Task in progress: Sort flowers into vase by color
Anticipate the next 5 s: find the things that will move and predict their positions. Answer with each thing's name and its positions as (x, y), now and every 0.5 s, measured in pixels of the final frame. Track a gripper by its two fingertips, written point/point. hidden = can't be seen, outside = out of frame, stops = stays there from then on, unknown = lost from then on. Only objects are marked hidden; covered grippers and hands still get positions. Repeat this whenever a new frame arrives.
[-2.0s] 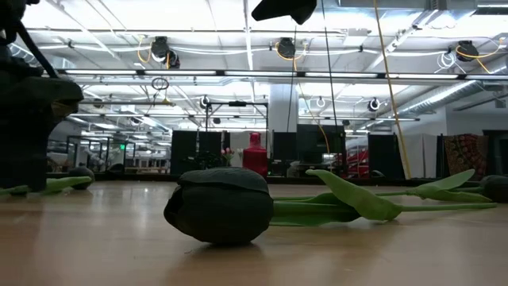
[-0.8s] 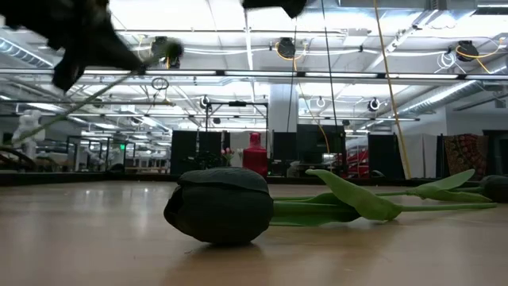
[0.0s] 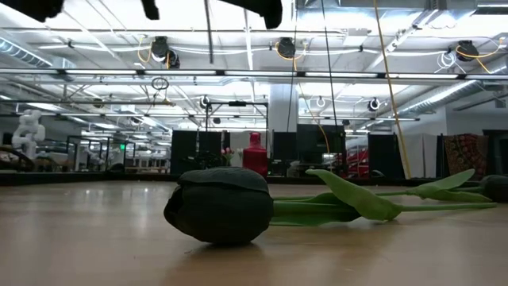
black tulip with green stem: (209, 16) (210, 28) (206, 18) (206, 18) (207, 20) (207, 22) (210, 24) (212, 25) (225, 23) (239, 29) (247, 38)
robot's left gripper: outside outside outside outside outside outside outside outside outside (227, 11)/(227, 11) (252, 36)/(253, 35)
robot's right gripper: outside outside outside outside outside outside outside outside (234, 9)/(239, 19) (267, 29)/(271, 39) (273, 39)/(275, 44)

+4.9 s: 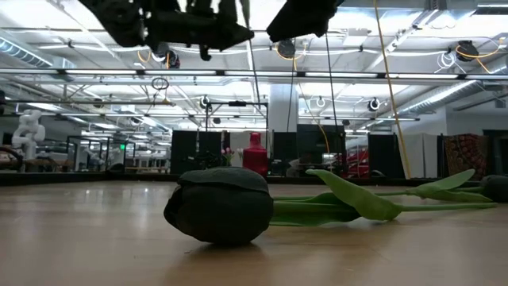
black tulip with green stem: (250, 36) (237, 48) (245, 64) (248, 75) (250, 86) (251, 92) (252, 99) stops
robot's left gripper: (251, 32)/(251, 32) (240, 52)/(240, 52) (249, 65)/(250, 65) (249, 71)/(250, 71) (253, 92)/(254, 91) (253, 103)/(259, 98) (254, 112)/(264, 103) (246, 123)/(259, 116) (240, 111)/(254, 101) (242, 105)/(252, 97) (241, 70)/(247, 60)
robot's right gripper: (268, 32)/(271, 39) (284, 64)/(286, 66) (285, 74)/(287, 74) (285, 74)/(287, 74) (284, 73)/(287, 74) (284, 73)/(287, 74) (284, 73)/(287, 74) (286, 74)/(288, 75) (297, 82)/(299, 83) (302, 89)/(302, 92) (291, 107)/(286, 111)

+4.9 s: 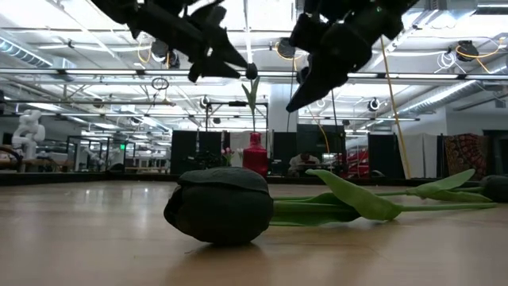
black tulip with green stem: (425, 191) (425, 191) (425, 191) (425, 191) (425, 191) (425, 191) (427, 191) (399, 172) (365, 148) (332, 126) (330, 126)
robot's left gripper: (240, 77)/(246, 67) (246, 57)/(250, 46) (251, 41)/(250, 27) (252, 36)/(250, 20) (252, 33)/(249, 17) (250, 36)/(247, 20) (250, 36)/(247, 20) (252, 26)/(249, 10) (255, 60)/(250, 48) (255, 81)/(251, 77) (244, 96)/(241, 97)
robot's right gripper: (291, 105)/(287, 108) (312, 137)/(304, 140) (347, 154)/(339, 156) (353, 161)/(344, 163) (364, 175)/(354, 176) (373, 204)/(360, 201) (377, 206)/(374, 206) (318, 148)/(318, 148) (302, 129)/(302, 129) (284, 115)/(284, 115) (281, 112)/(281, 112)

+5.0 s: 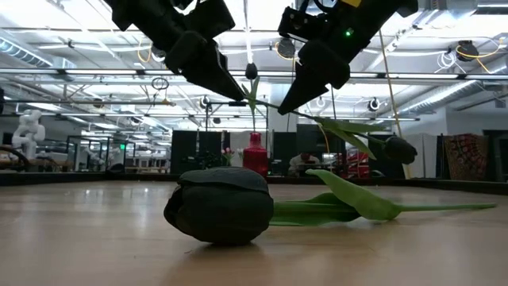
black tulip with green stem: (330, 126) (330, 126) (329, 126) (323, 121) (306, 80) (292, 33) hidden hidden hidden hidden (270, 16)
robot's left gripper: (244, 96)/(241, 97) (237, 103)/(235, 105) (237, 103)/(235, 105) (235, 89)/(235, 89) (220, 63)/(220, 63) (193, 17)/(193, 16) outside outside outside outside outside
robot's right gripper: (281, 112)/(281, 112) (281, 112)/(281, 112) (281, 112)/(281, 112) (285, 100)/(286, 99) (312, 22)/(315, 28) (318, 21)/(320, 27) outside outside outside outside outside

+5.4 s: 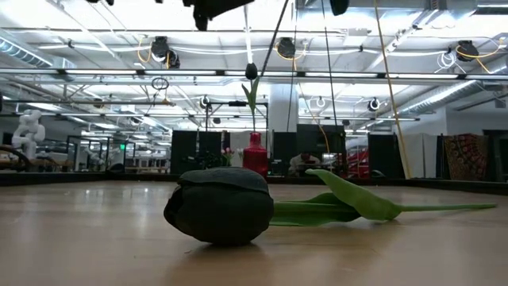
robot's left gripper: outside (274, 12)/outside (277, 2)/outside (278, 2)/(278, 1) (278, 2)/(278, 2) outside outside outside outside outside (291, 0)/outside
robot's right gripper: outside outside outside outside outside outside outside (279, 3)/(279, 3) (277, 14)/(277, 14) (276, 15)/(276, 15) (277, 18)/(277, 18)

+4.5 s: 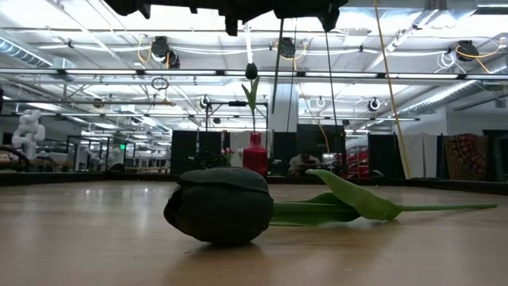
black tulip with green stem: (281, 32) (282, 33) (281, 33) (269, 30) (258, 32) (260, 44) (259, 51) (258, 55) (257, 58) (256, 65) (255, 77)
robot's left gripper: outside (291, 0)/outside outside outside (262, 27)/(262, 27) (264, 39)/(264, 39) (262, 51)/(262, 51) (259, 55)/(259, 54) (259, 59)/(259, 58) (258, 63)/(258, 63) (257, 71)/(259, 71)
robot's right gripper: (276, 15)/(276, 15) (277, 18)/(277, 18) (278, 17)/(279, 22) (304, 13)/(304, 21) (324, 18)/(324, 25) stops

